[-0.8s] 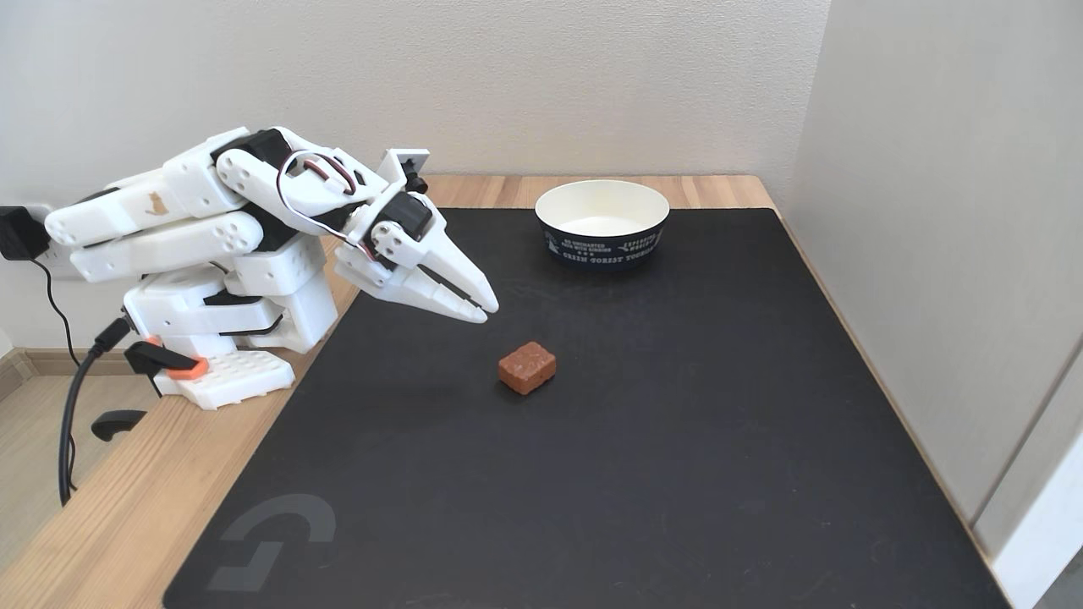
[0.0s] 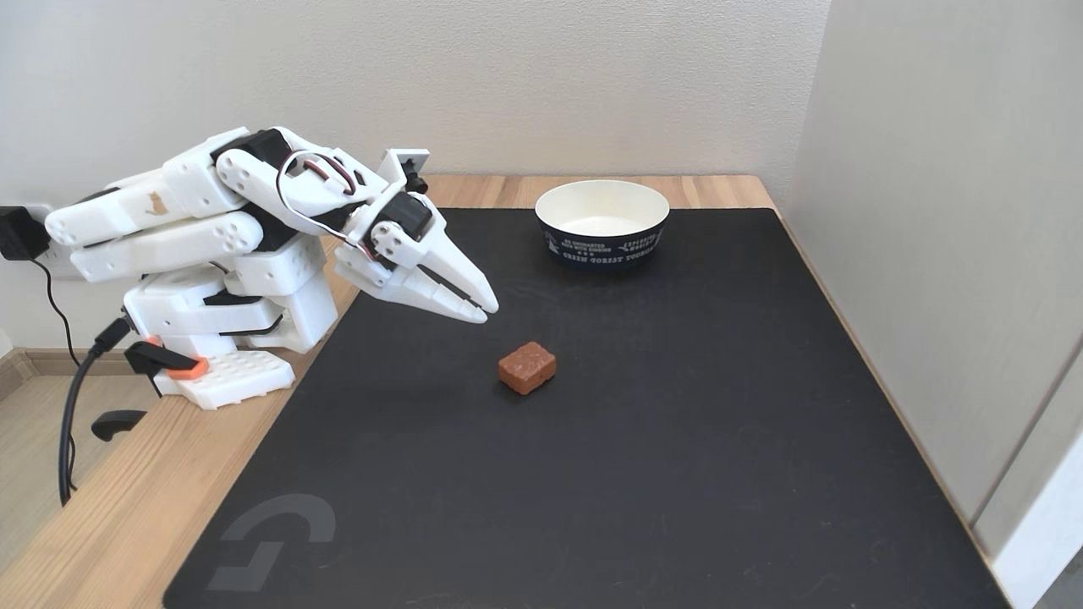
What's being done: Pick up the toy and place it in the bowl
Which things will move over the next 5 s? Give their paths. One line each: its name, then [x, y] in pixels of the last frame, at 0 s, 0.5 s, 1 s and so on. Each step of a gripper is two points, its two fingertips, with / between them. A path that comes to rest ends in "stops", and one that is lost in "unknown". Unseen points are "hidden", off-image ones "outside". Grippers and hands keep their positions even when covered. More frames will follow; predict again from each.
small brown toy block: [526, 369] [526, 369] [526, 369] [526, 369] [526, 369] [526, 369] [526, 369] [526, 369] [526, 369] [645, 167] [585, 205]
gripper: [496, 307]/[496, 307] [496, 307]/[496, 307] [497, 307]/[496, 309] [498, 308]/[470, 360] [480, 272]/[429, 323] [506, 341]/[450, 373] [500, 375]/[441, 403] [504, 372]/[446, 401] [515, 370]/[509, 373] [646, 163]/[644, 168] [587, 199]/[587, 204]

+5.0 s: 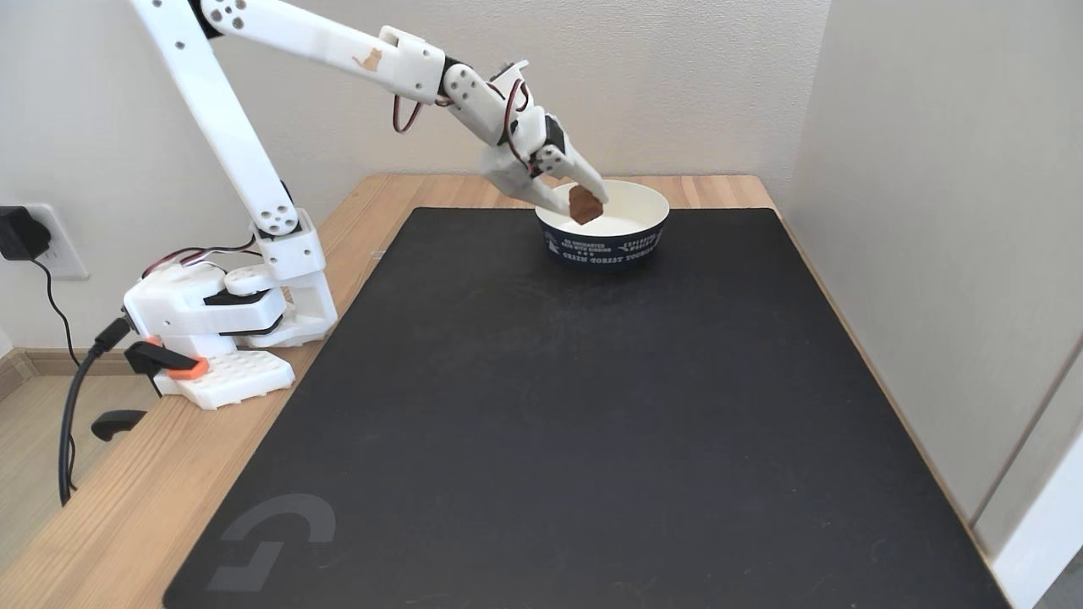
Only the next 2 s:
small brown toy block: [585, 205] [611, 215] [636, 225] stops
gripper: [587, 199]/[587, 204] [585, 194]/[586, 209] [581, 189]/[580, 190] [513, 280]/[513, 281] [498, 300]/[498, 301]

